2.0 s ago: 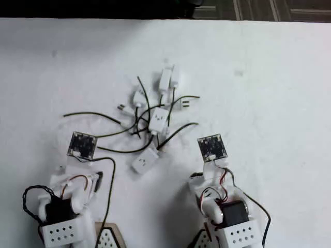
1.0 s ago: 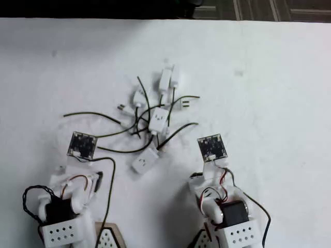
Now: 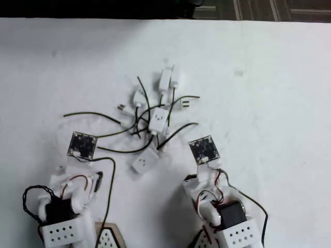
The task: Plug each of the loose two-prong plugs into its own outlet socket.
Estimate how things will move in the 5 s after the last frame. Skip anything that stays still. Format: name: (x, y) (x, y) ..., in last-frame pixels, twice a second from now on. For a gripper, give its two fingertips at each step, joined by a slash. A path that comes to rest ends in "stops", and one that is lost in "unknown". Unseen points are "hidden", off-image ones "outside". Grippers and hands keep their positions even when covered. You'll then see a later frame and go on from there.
white two-prong plug with black cord: (165, 133) (165, 133) (165, 133) (165, 133) hidden hidden hidden hidden hidden (214, 157) (212, 152)
white outlet socket with black cord: (145, 160) (145, 160) (145, 160) (145, 160) (145, 160) (141, 164) (138, 166) (136, 168) (140, 170) (142, 170) (142, 170)
white two-prong plug with black cord: (158, 143) (158, 143) (158, 143) (158, 143) (158, 143) (158, 143) (157, 143) (152, 145) stops
right gripper: (193, 176)/(199, 174) (218, 162)/(223, 161) (214, 148)/(221, 146) (196, 136)/(210, 131) (166, 135)/(181, 128) (160, 135)/(175, 128) (159, 134)/(169, 128) (163, 131)/(174, 126) (188, 131)/(199, 127) (206, 144)/(217, 141) (206, 148)/(218, 146)

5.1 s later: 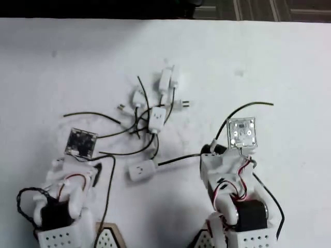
white two-prong plug with black cord: (212, 151) (218, 149) stops
white outlet socket with black cord: (142, 170) (142, 170) (142, 170) (142, 170) (142, 170) (143, 169) (149, 158) (153, 157) (155, 168) (148, 168) (146, 163)
left gripper: (84, 160)/(89, 161) (95, 155)/(100, 157) (117, 153)/(125, 160) (134, 164)/(140, 184) (135, 165)/(141, 186) (138, 163)/(142, 187) (140, 154)/(145, 174) (145, 153)/(151, 170) (153, 160)/(160, 179) (146, 157)/(156, 174) (134, 147)/(145, 164)
right gripper: (205, 146)/(217, 145) (212, 145)/(223, 145) stops

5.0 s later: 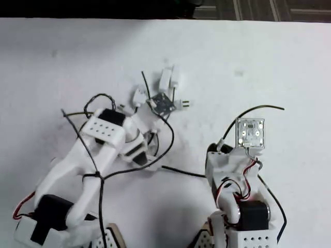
white outlet socket with black cord: (146, 163) (146, 163) (146, 163) hidden (168, 165) (167, 164) (167, 162) (167, 161) (167, 161) (168, 158) (169, 157)
left gripper: (134, 147)/(145, 164) (138, 146)/(141, 167) (141, 151)/(143, 170) (144, 150)/(146, 165) (157, 157)/(159, 175) (159, 154)/(162, 169) (156, 147)/(161, 158) (156, 145)/(162, 156) (160, 150)/(162, 167) (163, 151)/(165, 166) (161, 153)/(167, 167)

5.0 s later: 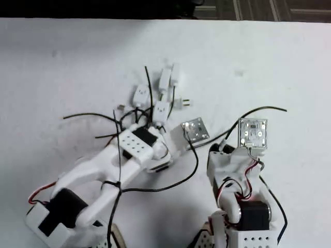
white two-prong plug with black cord: (221, 149) (221, 149) (221, 149) (209, 153) (197, 156) (180, 156) (162, 155) (160, 160) (161, 160) (163, 156) (159, 160)
white outlet socket with black cord: (169, 157) (164, 167) (163, 168) (163, 168) (163, 168) (163, 168) (163, 168) hidden hidden (163, 168) hidden
left gripper: (161, 153)/(167, 167) (161, 162)/(169, 178) (159, 157)/(167, 173) (126, 152)/(134, 162) (94, 147)/(101, 151) (82, 150)/(89, 152) (85, 158)/(90, 159) (85, 158)/(90, 159) (85, 158)/(90, 159) (76, 128)/(80, 129) (94, 120)/(98, 121)
right gripper: (215, 145)/(227, 145) (215, 145)/(227, 145) (215, 145)/(227, 145) (202, 149)/(214, 147) (189, 152)/(202, 149) (173, 154)/(185, 149) (156, 154)/(167, 148) (154, 157)/(164, 150) (155, 156)/(165, 150) (156, 153)/(167, 146) (149, 157)/(158, 149)

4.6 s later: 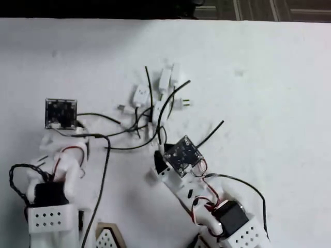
white two-prong plug with black cord: (163, 155) (157, 162) (152, 168) (151, 171) hidden hidden hidden hidden hidden hidden hidden
left gripper: (73, 120)/(78, 121) (99, 120)/(103, 121) (125, 120)/(129, 121) (136, 129)/(139, 130) (97, 127)/(101, 128) (76, 141)/(81, 142) (82, 155)/(88, 156) stops
right gripper: (157, 152)/(167, 145) (147, 158)/(156, 150) (138, 164)/(145, 155) (138, 167)/(145, 158) (148, 165)/(156, 157) (154, 165)/(163, 158) (155, 164)/(164, 158) (156, 166)/(165, 160) (159, 168)/(168, 161) (164, 167)/(172, 160) (171, 168)/(179, 160)

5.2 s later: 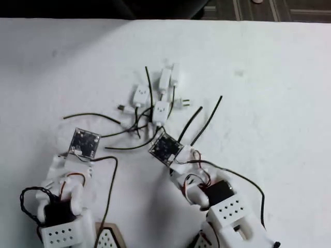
right gripper: (171, 169)/(179, 161) (189, 155)/(199, 148) (197, 140)/(207, 135) (198, 110)/(208, 105) (200, 85)/(210, 80) (199, 73)/(213, 69) (190, 77)/(207, 72) (172, 92)/(188, 86) (162, 100)/(175, 95) (161, 99)/(172, 94) (168, 113)/(179, 107)

